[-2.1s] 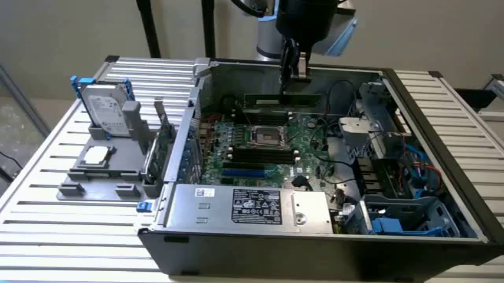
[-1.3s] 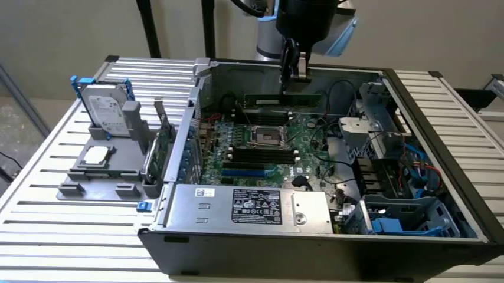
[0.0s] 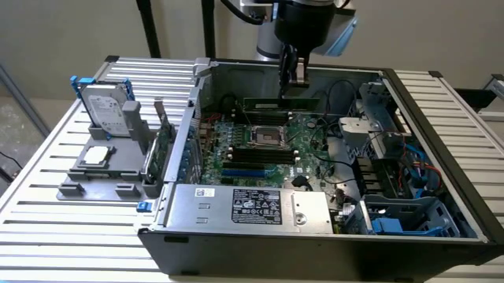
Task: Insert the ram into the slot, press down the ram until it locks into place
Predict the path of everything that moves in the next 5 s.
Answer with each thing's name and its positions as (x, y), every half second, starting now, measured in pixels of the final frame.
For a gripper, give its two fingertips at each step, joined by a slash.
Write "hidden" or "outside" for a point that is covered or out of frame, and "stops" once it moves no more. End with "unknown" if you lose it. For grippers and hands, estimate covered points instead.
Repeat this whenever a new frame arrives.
green RAM stick: (280, 105) (276, 108) (272, 112) (272, 116) (272, 119) (271, 122) (271, 125) (270, 127) (270, 129) (270, 132) (270, 134)
gripper: (284, 100)/(285, 101) (281, 104)/(281, 105) (277, 108)/(277, 109) (276, 111)/(276, 113) (275, 115)/(275, 116) (274, 118)/(274, 119) (274, 121)/(274, 122) (273, 123)/(273, 124) (273, 125)/(273, 126) (273, 127)/(273, 128) (273, 129)/(273, 130)

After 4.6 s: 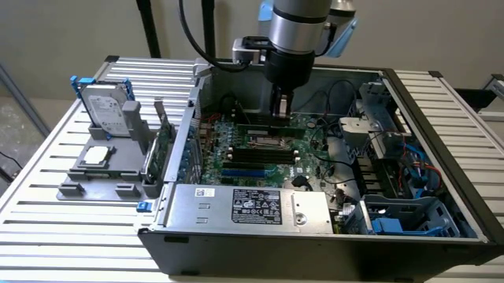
green RAM stick: (270, 132) (270, 134) (269, 136) (269, 139) (269, 141) (268, 143) (268, 144) (266, 147) (265, 149) stops
gripper: (273, 127)/(273, 128) (273, 129)/(273, 131) (273, 132)/(273, 133) (272, 134)/(272, 135) (271, 136)/(271, 137) (270, 137)/(270, 139) (270, 139)/(270, 140) (268, 142)/(269, 143) stops

